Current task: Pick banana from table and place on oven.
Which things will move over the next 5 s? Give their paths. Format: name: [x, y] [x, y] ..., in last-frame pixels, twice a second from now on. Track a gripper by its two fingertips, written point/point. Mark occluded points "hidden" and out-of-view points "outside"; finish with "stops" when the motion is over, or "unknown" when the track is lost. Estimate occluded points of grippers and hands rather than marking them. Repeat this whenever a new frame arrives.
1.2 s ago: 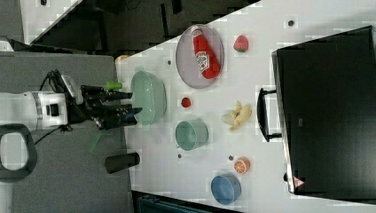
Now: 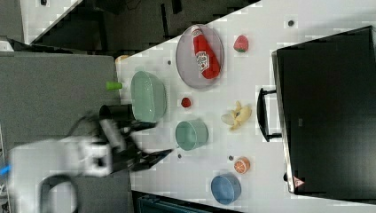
peeled yellow toy banana: [238, 116] [238, 116] [238, 116] [230, 116] [218, 116] [204, 116] [156, 109] [170, 105] [262, 103] [301, 108] [316, 115]
black two-finger gripper: [157, 124]/[173, 150] [185, 118]/[199, 141] [212, 112]/[226, 133] [218, 112]/[230, 129] [210, 116]/[220, 129] [200, 120]/[208, 129] [152, 114]/[163, 124] [164, 111]/[176, 122] [252, 111]/[264, 123] [288, 115]/[298, 129] [295, 118]/[306, 137]

